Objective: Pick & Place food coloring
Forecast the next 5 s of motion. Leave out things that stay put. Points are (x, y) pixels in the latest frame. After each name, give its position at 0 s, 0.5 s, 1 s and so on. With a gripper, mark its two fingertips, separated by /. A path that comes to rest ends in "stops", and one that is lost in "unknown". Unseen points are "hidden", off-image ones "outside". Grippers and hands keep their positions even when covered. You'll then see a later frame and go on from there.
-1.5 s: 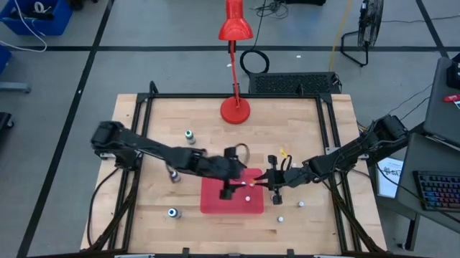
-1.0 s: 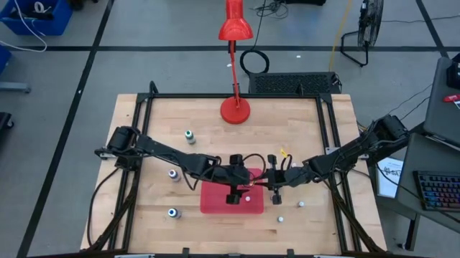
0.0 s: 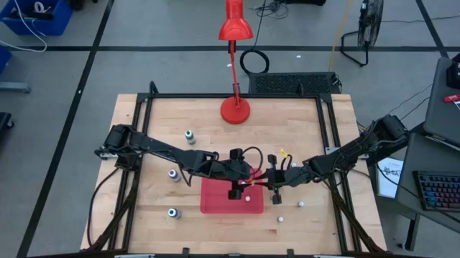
orange food coloring bottle: (250, 182) hidden hidden hidden (228, 181) stops
small white-capped bottle: hidden hidden hidden hidden (275, 168) (275, 168) hidden hidden (276, 180) stops
robot's left gripper: (253, 167)/(252, 183) (253, 169)/(252, 186) (244, 173)/(243, 189) (238, 175)/(237, 191) (203, 159)/(203, 176) (183, 151)/(182, 166) stops
robot's right gripper: (253, 182)/(253, 180) (253, 180)/(253, 180) (253, 181)/(253, 181) (264, 179)/(264, 175) (267, 176)/(267, 165) (272, 168)/(274, 158) (273, 164)/(275, 155) (274, 165)/(276, 155) (290, 164)/(293, 155) (293, 164)/(297, 155) (291, 170)/(294, 162)

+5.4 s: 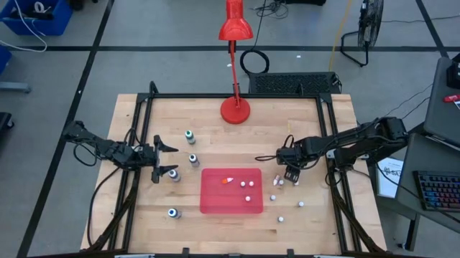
robot's right gripper: (290, 168)/(293, 161) (290, 165)/(291, 163) (268, 167)/(268, 164) (240, 186)/(239, 184) (239, 196)/(237, 194) (238, 198)/(236, 195) (239, 202)/(235, 192) (266, 202)/(265, 190) (285, 186)/(286, 175) (280, 183)/(281, 173) (280, 186)/(280, 176)

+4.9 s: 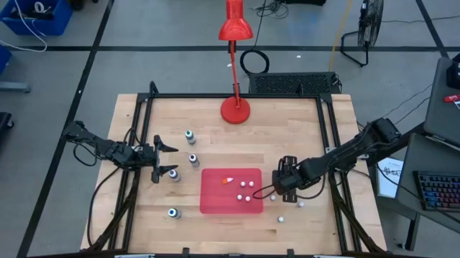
robot's right gripper: (280, 186)/(281, 176) (280, 187)/(280, 178) (280, 184)/(280, 180) (279, 181)/(279, 179) (261, 189)/(260, 187) (255, 201)/(254, 200) (254, 199)/(253, 197) (254, 201)/(252, 196) (273, 181)/(271, 176) (281, 180)/(277, 172) (278, 182)/(274, 174)

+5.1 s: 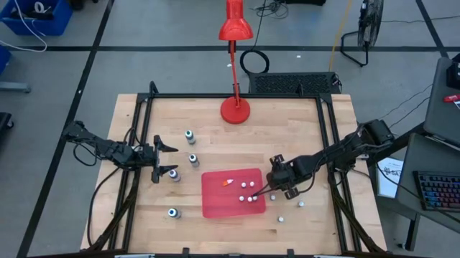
small white-capped bottle: hidden hidden hidden hidden hidden (259, 191) (252, 191) (243, 194) (230, 192) (225, 181) (225, 181)
robot's left gripper: (180, 151)/(179, 166) (180, 151)/(179, 166) (180, 151)/(179, 166) (180, 151)/(179, 166) (180, 151)/(179, 166) (179, 150)/(179, 165) (175, 141)/(174, 155) (180, 142)/(181, 156) (188, 149)/(189, 163) (216, 160)/(217, 177) (234, 168)/(236, 184)
robot's right gripper: (277, 183)/(274, 175) (274, 184)/(271, 177) (273, 185)/(271, 179) (271, 181)/(270, 179) (263, 176)/(263, 174) (256, 191)/(255, 189) (253, 184)/(253, 181) (241, 198)/(240, 196) (224, 190)/(223, 187) (222, 180)/(222, 178) (224, 181)/(223, 178)

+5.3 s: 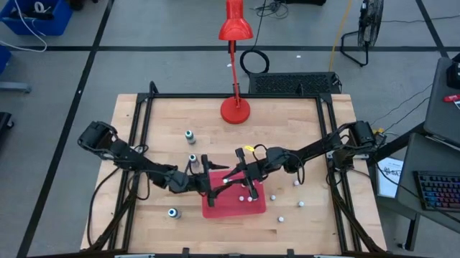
robot's left gripper: (230, 167)/(233, 183) (231, 170)/(233, 180) (226, 168)/(227, 171) (212, 169)/(213, 171) (222, 179)/(222, 181) (227, 183)/(227, 185) (227, 182)/(227, 185) (227, 182)/(227, 185) (228, 180)/(228, 187) (225, 183)/(225, 195) (217, 179)/(219, 191)
robot's right gripper: (224, 181)/(223, 178) (224, 180)/(223, 178) (224, 181)/(222, 173) (227, 176)/(226, 167) (229, 180)/(228, 172) (228, 191)/(226, 182) (226, 191)/(224, 182) (225, 185)/(224, 182) (229, 183)/(229, 181) (251, 182)/(250, 179) (255, 179)/(255, 177)

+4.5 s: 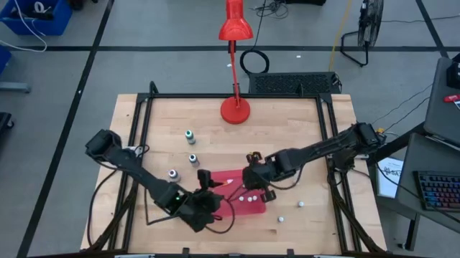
robot's left gripper: (225, 183)/(225, 195) (217, 179)/(219, 191) (217, 178)/(218, 190) (217, 178)/(218, 190) (217, 178)/(218, 190) (203, 164)/(206, 176) (183, 160)/(183, 171) (180, 160)/(179, 171) (179, 152)/(180, 163) stops
robot's right gripper: (251, 182)/(250, 179) (255, 179)/(255, 177) (254, 181)/(254, 179) (254, 182)/(253, 179) (254, 184)/(253, 176) (271, 176)/(270, 168) (300, 180)/(302, 173) (294, 183)/(296, 176) (295, 185)/(297, 178) stops

